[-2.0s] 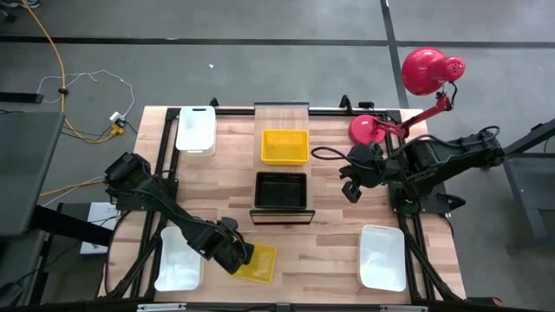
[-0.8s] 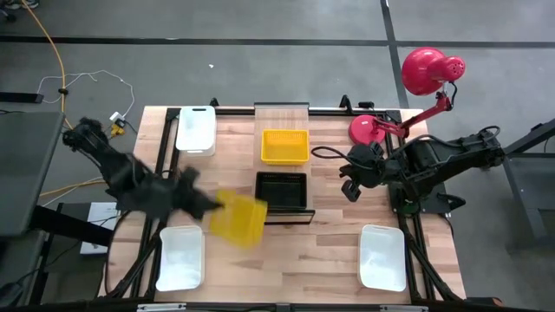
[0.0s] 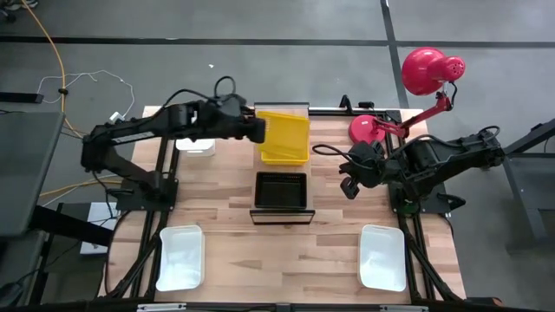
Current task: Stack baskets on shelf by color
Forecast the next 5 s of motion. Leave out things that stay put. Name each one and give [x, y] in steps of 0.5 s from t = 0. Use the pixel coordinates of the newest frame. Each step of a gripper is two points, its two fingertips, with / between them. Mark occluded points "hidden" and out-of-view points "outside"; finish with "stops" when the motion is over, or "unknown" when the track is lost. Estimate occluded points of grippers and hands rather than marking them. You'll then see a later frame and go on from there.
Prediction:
yellow basket: [283, 135] [283, 141] [285, 143] stops
robot's left gripper: [264, 127]/[264, 127] [262, 133]/[262, 133] [268, 136]/[268, 136] [266, 137]/[266, 137] [264, 138]/[268, 138] [251, 125]/[258, 128] [235, 136]/[240, 142] [235, 164]/[233, 173] [234, 167]/[232, 176] [235, 166]/[233, 174] [235, 162]/[233, 170]
robot's right gripper: [340, 168]/[340, 168] [353, 158]/[353, 158] [361, 152]/[361, 152] [361, 152]/[361, 152] [361, 151]/[361, 151] [360, 153]/[360, 153] [356, 160]/[356, 160] [361, 207]/[367, 198] [386, 229]/[390, 219] [382, 232]/[386, 222] [383, 234]/[385, 230]

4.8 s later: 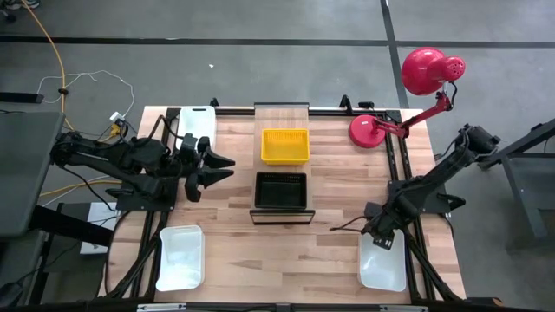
white basket: [382, 258] [364, 271] [299, 190] [274, 107] [280, 106] [279, 110] [281, 112] [282, 113] [281, 115] [279, 119] [279, 119]
robot's left gripper: [235, 163]/[234, 172] [215, 158]/[211, 166] [190, 145]/[184, 154] [200, 146]/[196, 155] [200, 143]/[197, 152] [200, 142]/[197, 152] [202, 140]/[200, 149] stops
robot's right gripper: [382, 235]/[386, 225] [376, 250]/[376, 249] [305, 155]/[305, 155] [301, 106]/[301, 106] [307, 109]/[307, 109] [310, 116]/[310, 116] [305, 116]/[311, 116] [303, 117]/[311, 117] [310, 122]/[310, 122] stops

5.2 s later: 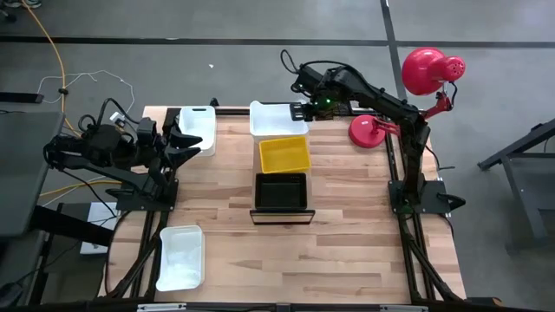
white basket: [196, 130] [196, 130] [196, 130] [196, 130] [196, 130] [196, 130] [194, 112] [222, 81] [266, 70] [284, 91] [278, 97]
robot's left gripper: [203, 140]/[201, 149] [213, 140]/[214, 149] [224, 146]/[226, 159] [207, 148]/[213, 158] [205, 143]/[211, 151] [204, 148]/[210, 157] [209, 145]/[209, 145] [220, 96]/[220, 96] [253, 106]/[253, 106] [268, 120]/[268, 120] [255, 123]/[255, 123]
robot's right gripper: [307, 122]/[314, 121] [325, 116]/[332, 111] [330, 155]/[333, 150] [327, 180]/[328, 174] [323, 177]/[324, 171] [322, 169]/[324, 164] [322, 169]/[324, 163] [322, 171]/[324, 165] [322, 171]/[324, 165] [322, 170]/[324, 163] [322, 167]/[325, 160]

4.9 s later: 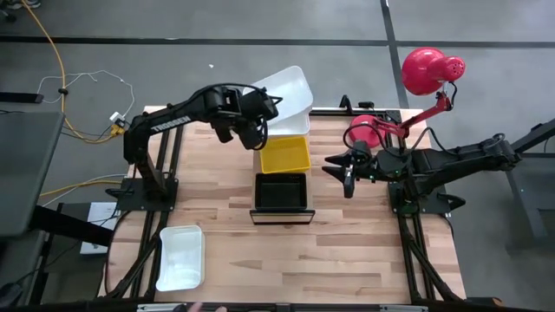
white basket: [278, 97] [277, 99] [277, 102] [279, 108] [278, 112] stops
robot's left gripper: [256, 123]/[256, 123] [254, 126]/[254, 126] [255, 127]/[254, 127] [260, 125]/[255, 129] [261, 103]/[258, 114] [237, 102]/[239, 112] [234, 132]/[234, 132] [243, 135]/[243, 135] [252, 138]/[252, 138] [254, 137]/[254, 137] [252, 129]/[252, 129]
robot's right gripper: [322, 168]/[324, 160] [322, 166]/[325, 159] [322, 166]/[325, 159] [322, 166]/[325, 159] [321, 153]/[324, 146] [307, 113]/[314, 109] [318, 120]/[318, 120] [315, 112]/[315, 112] [312, 116]/[312, 116] [308, 123]/[308, 123] [316, 116]/[316, 116]

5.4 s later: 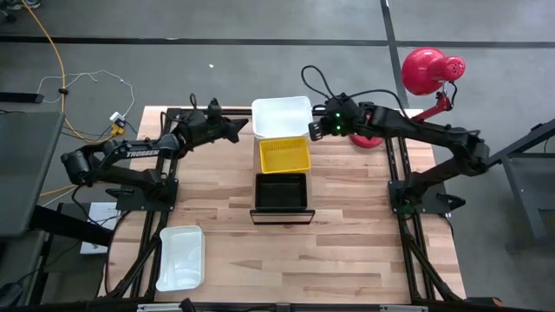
white basket: [180, 257] [180, 257] [180, 257] [180, 257] [180, 257] [180, 257] [181, 258] [181, 263] [212, 207] [242, 152] [261, 132]
robot's left gripper: [248, 120]/[248, 120] [247, 121]/[247, 121] [233, 123]/[233, 123] [225, 178]/[225, 178] [202, 217]/[199, 224] [191, 224]/[188, 237] [198, 225]/[195, 238] [193, 232]/[193, 233] [198, 196]/[198, 196] [214, 120]/[214, 120] [247, 88]/[247, 88]
robot's right gripper: [316, 124]/[316, 124] [312, 131]/[312, 131] [317, 122]/[317, 122] [321, 132]/[321, 132] [321, 135]/[321, 135] [321, 135]/[321, 135] [321, 135]/[321, 135] [321, 135]/[321, 135] [321, 135]/[321, 135] [321, 134]/[321, 134] [331, 129]/[331, 129]

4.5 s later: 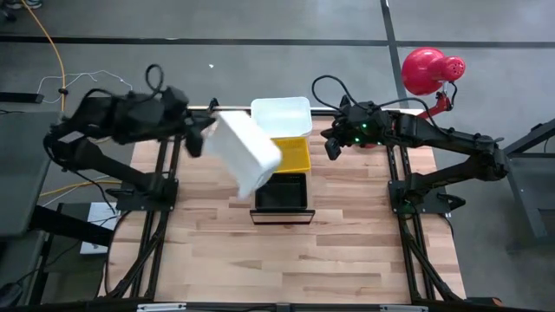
white basket: [242, 152] [261, 132] [280, 113] stops
robot's left gripper: [214, 120]/[214, 120] [247, 88]/[247, 88] [249, 101]/[249, 101] [249, 105]/[250, 105] [244, 99]/[251, 100] [217, 81]/[225, 87] [226, 113]/[230, 119] [225, 122]/[227, 128] stops
robot's right gripper: [321, 134]/[321, 134] [331, 129]/[331, 129] [337, 127]/[337, 127] [337, 126]/[337, 126] [337, 126]/[337, 126] [315, 117]/[316, 116] [307, 107]/[314, 104] [302, 99]/[310, 98] [311, 93]/[319, 91] [305, 96]/[312, 94] [306, 100]/[306, 100]

